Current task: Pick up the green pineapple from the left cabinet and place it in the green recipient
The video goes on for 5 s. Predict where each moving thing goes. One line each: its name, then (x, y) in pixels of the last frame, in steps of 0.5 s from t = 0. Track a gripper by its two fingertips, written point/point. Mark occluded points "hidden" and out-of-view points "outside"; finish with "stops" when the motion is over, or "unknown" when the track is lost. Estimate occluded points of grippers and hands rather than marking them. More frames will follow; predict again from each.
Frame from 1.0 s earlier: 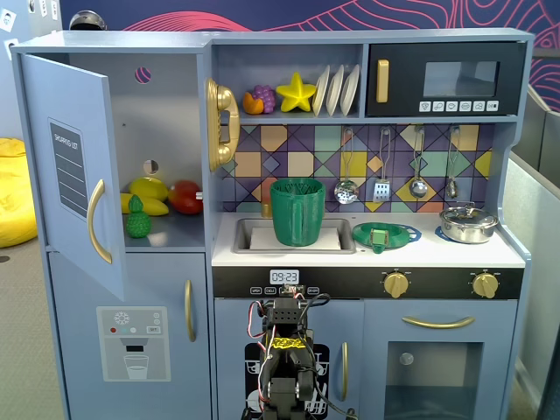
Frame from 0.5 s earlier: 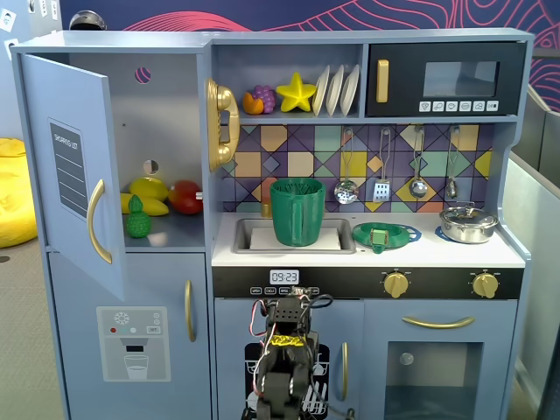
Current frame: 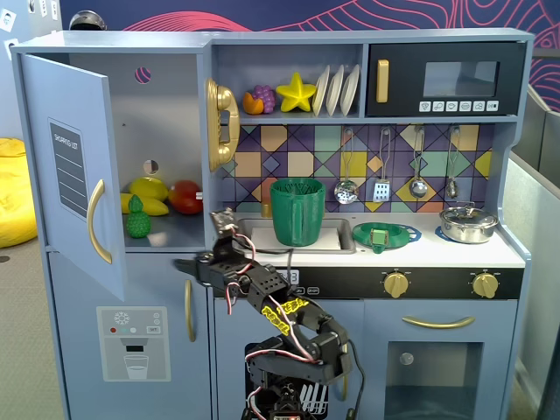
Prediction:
green toy pineapple: (137, 219) (137, 219) (137, 219) (137, 219) (137, 219) (136, 219) (145, 210) (183, 191) (223, 181) hidden hidden
gripper: (196, 241)/(185, 245) (176, 223)/(151, 231) (168, 210)/(143, 217) (158, 208)/(134, 217) (151, 207)/(127, 216) (143, 204)/(119, 213) (143, 203)/(135, 206) (177, 174)/(168, 178) (270, 156)/(262, 157) (295, 146)/(287, 147) (305, 150)/(280, 151)

